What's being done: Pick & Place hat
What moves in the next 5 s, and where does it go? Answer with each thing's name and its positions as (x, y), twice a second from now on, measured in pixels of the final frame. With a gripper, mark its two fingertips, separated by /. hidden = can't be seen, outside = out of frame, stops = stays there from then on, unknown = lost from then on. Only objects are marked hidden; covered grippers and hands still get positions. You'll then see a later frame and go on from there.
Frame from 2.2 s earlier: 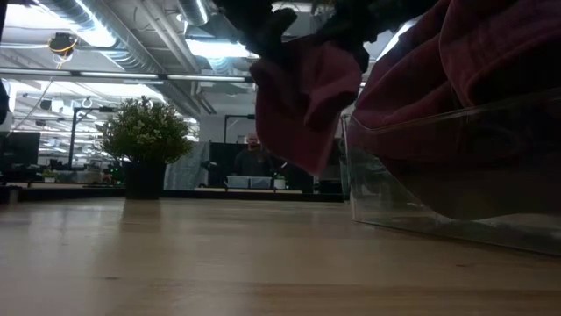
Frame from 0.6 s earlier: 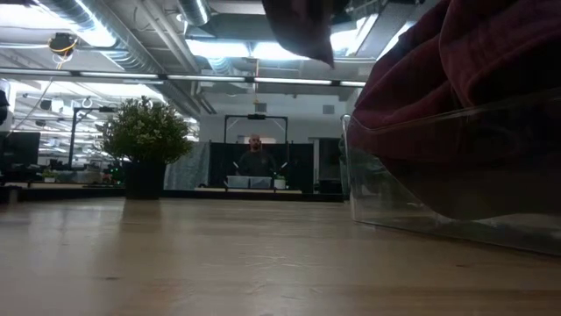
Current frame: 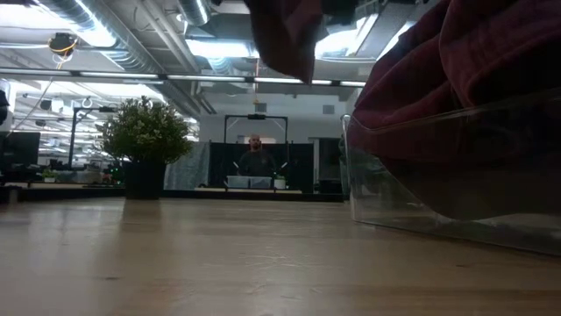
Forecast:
maroon baseball cap: (286, 20) (282, 42) (286, 54) (292, 59) (297, 67) (302, 75) (307, 83) (305, 89) (300, 91) (296, 88) (272, 66)
left gripper: outside (268, 12)/(261, 7) (276, 13)/(269, 9) (284, 18)/(276, 15) (287, 19)/(278, 16) (288, 17)/(280, 14) (290, 14)/(282, 11) (297, 36)/(284, 28) (302, 59)/(285, 48) (292, 67)/(284, 60) (270, 58)/(262, 53)
right gripper: outside (300, 7)/(309, 11) (296, 14)/(303, 20) (302, 25)/(308, 25) (310, 30)/(315, 26) (314, 33)/(317, 30) (317, 36)/(320, 33) (311, 38)/(315, 35) (302, 38)/(307, 37) (288, 33)/(295, 37) (286, 19)/(298, 23)

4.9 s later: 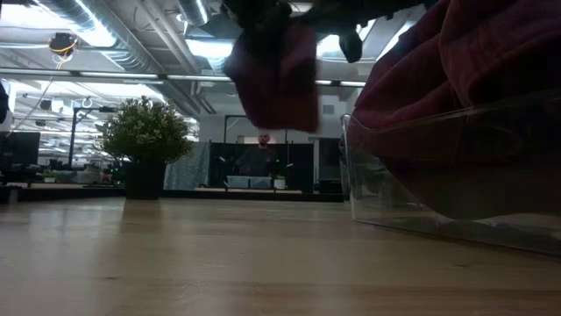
maroon baseball cap: (275, 74) (259, 36) (266, 17) (275, 20) (285, 24) (312, 20) (342, 15) (377, 9) (419, 6) (421, 15) (425, 22)
right gripper: (286, 19)/(298, 23) outside outside outside (294, 2)/(300, 5) outside outside outside outside outside outside

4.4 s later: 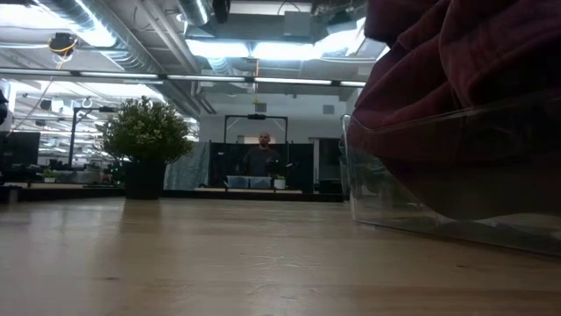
maroon baseball cap: (421, 14) (424, 21) (428, 28) (431, 34) (434, 38) (436, 43) (437, 45) (437, 46) (441, 42) stops

